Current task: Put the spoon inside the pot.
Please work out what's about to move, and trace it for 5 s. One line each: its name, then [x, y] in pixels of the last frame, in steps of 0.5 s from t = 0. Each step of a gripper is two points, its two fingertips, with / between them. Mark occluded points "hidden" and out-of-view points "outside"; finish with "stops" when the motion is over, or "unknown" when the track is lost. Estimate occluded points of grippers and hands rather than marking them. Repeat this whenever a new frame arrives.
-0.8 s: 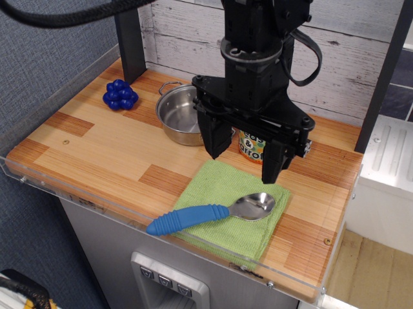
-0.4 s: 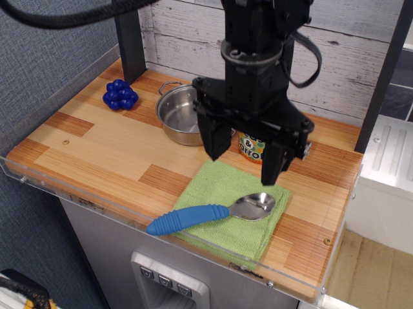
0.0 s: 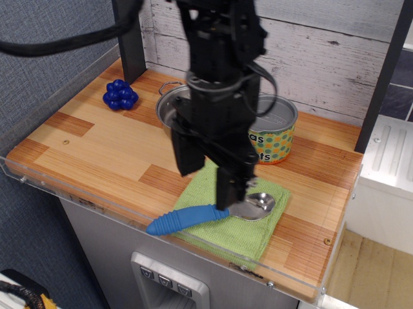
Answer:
spoon with blue handle: [211, 214] [211, 214] [211, 214] [211, 214] [209, 214] [200, 212] [185, 184] [145, 164] [130, 137] [156, 118] [175, 117]
black robot gripper: [186, 174]/[223, 209] [183, 180]/[210, 219] [181, 186]/[197, 228] [181, 195]/[192, 239] [183, 207]/[191, 238] [179, 214]/[185, 233] [161, 192]/[168, 207] [121, 170]/[133, 185] [107, 140]/[124, 154] [136, 120]/[153, 132] [157, 118]/[174, 129]

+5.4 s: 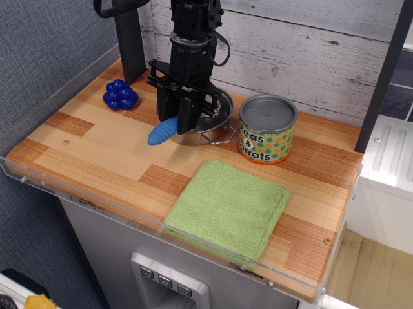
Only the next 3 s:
black robot gripper: [166, 122]/[183, 133] [157, 123]/[187, 137] [146, 95]/[183, 111] [133, 87]/[173, 105] [120, 79]/[163, 98] [39, 95]/[83, 115] [15, 126]/[60, 150]

